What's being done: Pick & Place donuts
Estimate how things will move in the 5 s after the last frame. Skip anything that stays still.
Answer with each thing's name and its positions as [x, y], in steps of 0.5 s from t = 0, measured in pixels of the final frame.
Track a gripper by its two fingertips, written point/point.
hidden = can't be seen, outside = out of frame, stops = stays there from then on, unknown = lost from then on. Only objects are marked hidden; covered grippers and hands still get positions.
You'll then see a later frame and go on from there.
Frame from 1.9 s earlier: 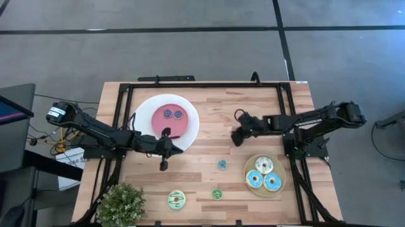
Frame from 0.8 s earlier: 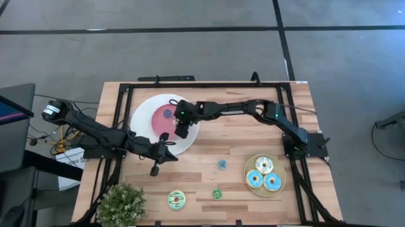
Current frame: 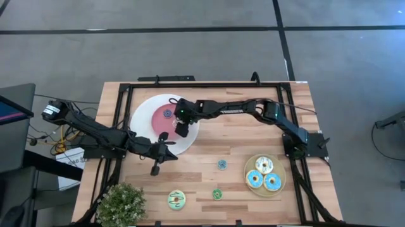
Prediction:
robot's left gripper: [178, 158]/[178, 158] [179, 157]/[179, 157] [182, 145]/[182, 145] [200, 150]/[200, 150] [204, 142]/[205, 147] [189, 144]/[193, 157] [181, 154]/[186, 167] [179, 157]/[185, 169] [182, 168]/[186, 182] [178, 184]/[181, 197] [172, 186]/[175, 200]
robot's right gripper: [177, 127]/[180, 119] [198, 134]/[200, 126] [229, 143]/[232, 136] [242, 139]/[244, 132] stops

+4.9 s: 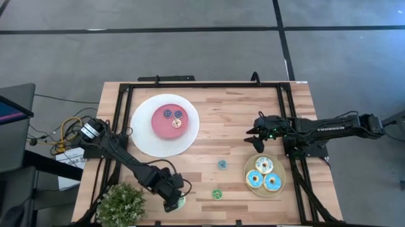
large light green donut: [177, 200] [177, 200] [177, 200] [177, 200] [177, 200] hidden hidden [187, 190] [187, 190] [187, 190] hidden
robot's left gripper: [173, 187]/[177, 201] [174, 184]/[176, 198] [175, 185]/[177, 199] [175, 187]/[176, 201] [176, 187]/[177, 199] [176, 189]/[177, 197] [182, 184]/[183, 192] [214, 157]/[213, 165] [213, 152]/[213, 160] [189, 172]/[190, 181] [187, 179]/[187, 188]

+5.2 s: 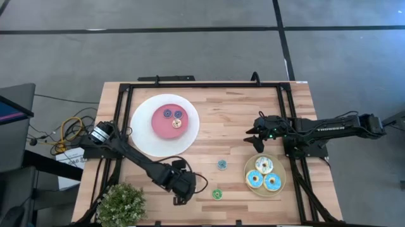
large light green donut: hidden hidden hidden hidden hidden [226, 165] [243, 173] [257, 180] [263, 181] [263, 173] [261, 173]
robot's left gripper: [187, 180]/[187, 188] [188, 178]/[188, 189] [188, 179]/[188, 190] [188, 182]/[188, 191] [189, 182]/[189, 188] [206, 164]/[205, 170] [250, 165]/[249, 170] [262, 173]/[260, 179] [268, 173]/[266, 179] [266, 165]/[265, 171] [263, 164]/[263, 172]
robot's right gripper: [244, 140]/[246, 133] [244, 140]/[246, 133] [244, 140]/[246, 133] [244, 140]/[246, 134] [244, 140]/[246, 134] [244, 140]/[246, 134] [244, 140]/[245, 133] [246, 137]/[249, 131] [246, 118]/[251, 113] stops

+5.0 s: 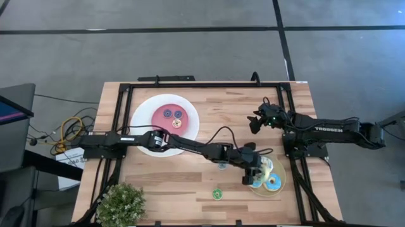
robot's left gripper: [263, 164]/[263, 172] [263, 162]/[263, 174] [259, 159]/[257, 170] [240, 162]/[240, 162] [225, 154]/[225, 154] [200, 146]/[200, 146] [183, 145]/[183, 145] [179, 145]/[179, 145] [172, 142]/[172, 142] stops
robot's right gripper: [248, 117]/[253, 113] [248, 117]/[253, 113] [248, 117]/[253, 113] [247, 120]/[252, 116] [249, 122]/[254, 118] [248, 121]/[253, 117] [246, 122]/[251, 118] [236, 135]/[240, 129] [231, 150]/[234, 142] [229, 167]/[231, 156] [222, 171]/[224, 158]

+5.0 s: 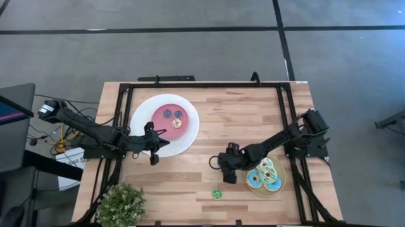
small blue donut: hidden hidden hidden [200, 142] [178, 122] [166, 125] [168, 127] stops
robot's right gripper: [222, 171]/[224, 158] [221, 171]/[222, 160] [219, 165]/[220, 159] [199, 147]/[201, 142] [178, 127]/[180, 123] [163, 129]/[165, 124] [165, 130]/[169, 122] [170, 129]/[173, 121] [184, 130]/[186, 122] [211, 144]/[212, 135] [238, 148]/[238, 143]

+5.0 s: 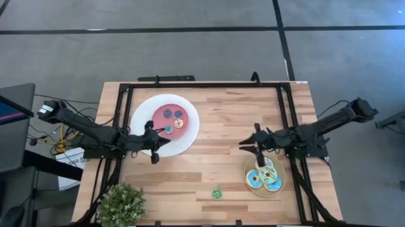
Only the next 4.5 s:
robot's left gripper: [171, 141]/[171, 141] [174, 135]/[174, 135] [174, 132]/[174, 132] [174, 133]/[174, 133] [175, 133]/[175, 133] [177, 130]/[178, 136] [209, 153]/[209, 164] [217, 176]/[214, 185] [220, 185]/[216, 198] [222, 188]/[217, 202]
robot's right gripper: [238, 148]/[238, 143] [247, 142]/[247, 142] [253, 136]/[253, 136] stops

